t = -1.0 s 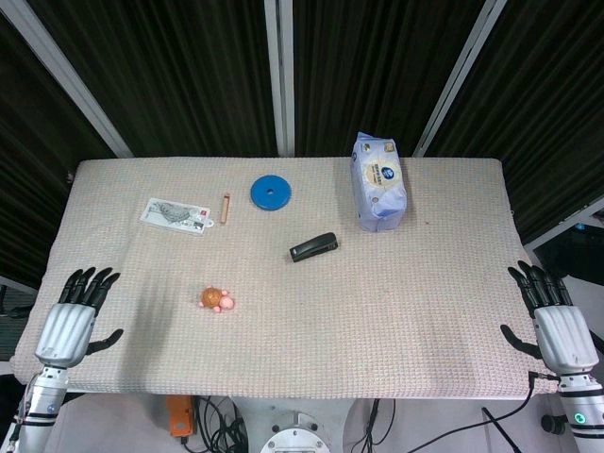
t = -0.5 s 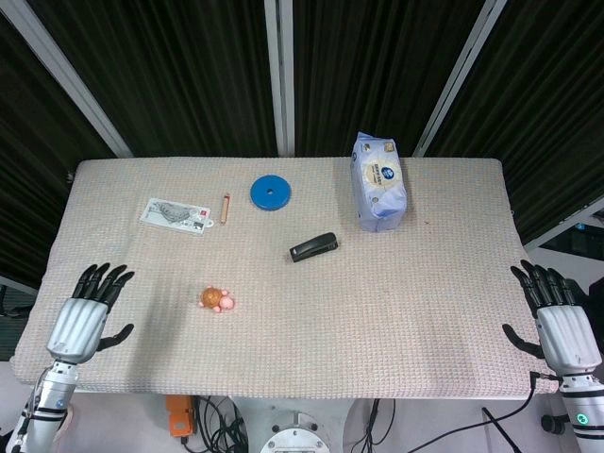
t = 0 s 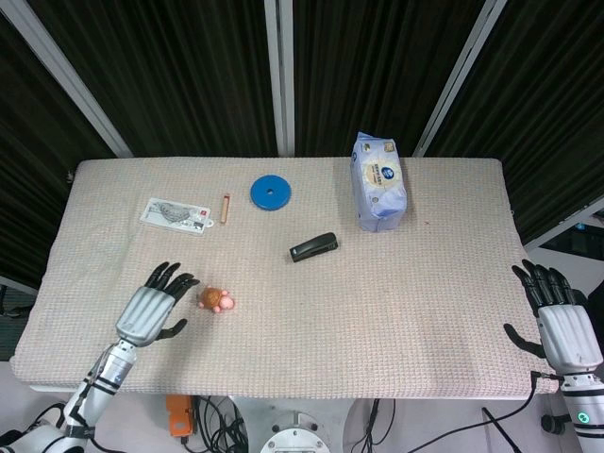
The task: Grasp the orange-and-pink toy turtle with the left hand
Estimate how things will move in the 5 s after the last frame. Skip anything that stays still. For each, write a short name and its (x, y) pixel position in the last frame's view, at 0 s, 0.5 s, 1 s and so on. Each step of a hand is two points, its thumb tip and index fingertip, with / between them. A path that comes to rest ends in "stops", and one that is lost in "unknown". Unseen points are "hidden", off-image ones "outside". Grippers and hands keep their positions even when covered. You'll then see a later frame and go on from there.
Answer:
orange-and-pink toy turtle: (216, 300) (216, 300) (216, 301) (215, 303) (213, 303) (210, 303) (208, 300) (207, 295) (203, 295) stops
left robot hand: (186, 320)/(199, 281) (208, 319)/(220, 289) (209, 313)/(217, 290) (209, 310)/(211, 296) (208, 311)/(210, 295) (205, 315)/(208, 292) (208, 310)/(197, 303) (207, 308)/(200, 298) (203, 314)/(209, 284) (208, 309)/(210, 286) (209, 304)/(199, 298)

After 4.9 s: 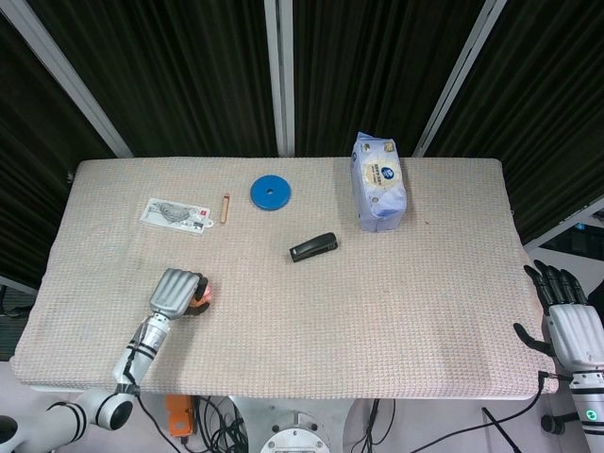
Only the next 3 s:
left robot hand: (209, 304)/(198, 298) (210, 306)/(201, 298) (201, 310)/(208, 278) (200, 305)/(205, 279) (199, 303)/(201, 284) (199, 302)/(194, 291) (199, 302)/(194, 291)

